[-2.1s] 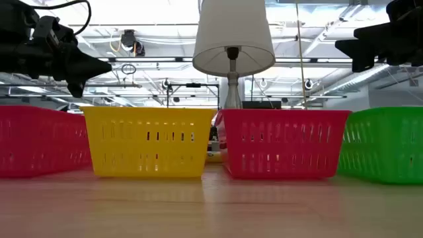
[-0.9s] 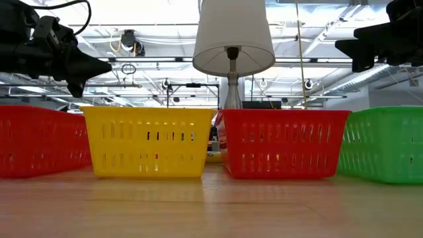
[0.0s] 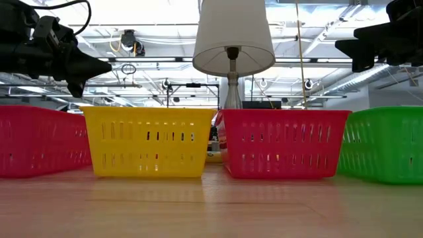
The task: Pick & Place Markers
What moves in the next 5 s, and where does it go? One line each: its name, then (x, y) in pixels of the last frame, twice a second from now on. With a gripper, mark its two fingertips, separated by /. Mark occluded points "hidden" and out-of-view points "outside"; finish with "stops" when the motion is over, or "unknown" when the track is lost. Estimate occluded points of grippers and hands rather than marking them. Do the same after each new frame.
robot's left gripper: (112, 68)/(111, 67) (112, 68)/(111, 67) (112, 68)/(111, 67) (112, 68)/(111, 67) (112, 69)/(111, 67) (112, 69)/(111, 67) (112, 69)/(111, 67) (105, 60)/(103, 59) (102, 64)/(101, 63) (109, 70)/(108, 68) (108, 72)/(107, 71)
robot's right gripper: (355, 46)/(339, 54) (355, 46)/(339, 54) (355, 42)/(339, 54) (355, 39)/(339, 54) (354, 39)/(339, 54) (356, 53)/(340, 64) (359, 65)/(342, 75) (363, 64)/(345, 75) stops

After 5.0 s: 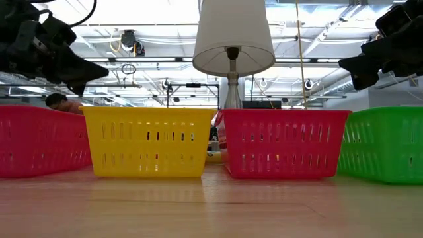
robot's right gripper: (363, 62)/(344, 73) (363, 62)/(344, 73) (363, 62)/(344, 72) (363, 64)/(344, 73) (366, 59)/(346, 70) (366, 58)/(345, 69) (366, 58)/(345, 69) (366, 63)/(347, 76) (364, 56)/(345, 70) (364, 55)/(345, 68) (331, 59)/(325, 69)

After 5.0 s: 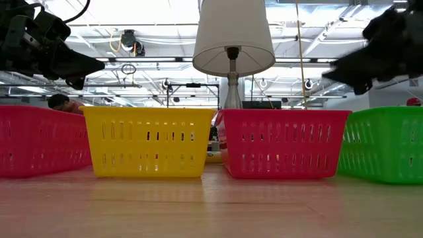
yellow plastic utensil: hidden hidden hidden hidden hidden hidden hidden hidden (307, 77) (349, 42) (374, 74)
robot's right gripper: (331, 59)/(325, 69) (303, 99)/(313, 101) (322, 148)/(340, 145) (322, 148)/(336, 144) (334, 151)/(345, 145) (351, 163)/(357, 159) (350, 159)/(351, 159) (318, 120)/(319, 120) (300, 70)/(301, 71) (356, 39)/(357, 41) (408, 64)/(409, 66)

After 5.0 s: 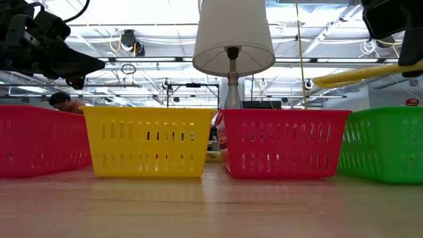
yellow plastic utensil: (374, 73) (379, 87) (383, 162) stops
robot's right gripper: (408, 62)/(409, 64) (411, 77)/(413, 81) (411, 88)/(415, 94) (350, 38)/(351, 47) (271, 19)/(271, 25) (251, 23)/(251, 27) (247, 31)/(248, 34) (247, 33)/(248, 35) (245, 36)/(247, 38) (275, 93)/(284, 93) (281, 127)/(290, 127)

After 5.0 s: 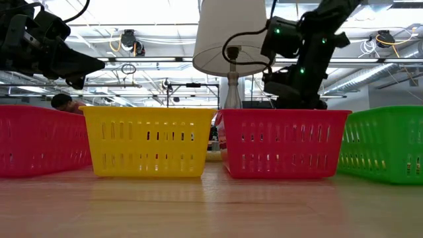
green plastic knife: hidden hidden hidden hidden hidden hidden hidden hidden hidden (327, 94) (377, 81)
robot's right gripper: (282, 128)/(291, 129) (285, 138)/(293, 138) (292, 154)/(300, 151) (301, 150)/(310, 146) (292, 148)/(299, 144) (297, 155)/(304, 153) (301, 156)/(302, 155) (298, 151)/(300, 150) (291, 115)/(292, 116) (319, 88)/(320, 90) (372, 72)/(374, 75)

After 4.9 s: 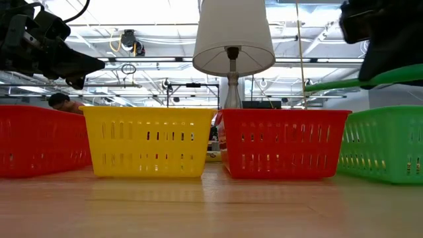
green plastic knife: (375, 80) (382, 87) hidden hidden hidden (387, 12) (390, 64) (388, 99) (381, 98) (382, 141) (382, 167)
robot's right gripper: (364, 75)/(365, 78) (380, 80)/(382, 83) (379, 82)/(381, 86) outside outside outside (370, 72)/(372, 73) (383, 99)/(386, 101) (367, 94)/(370, 96) (365, 93)/(370, 97) (308, 94)/(314, 96)

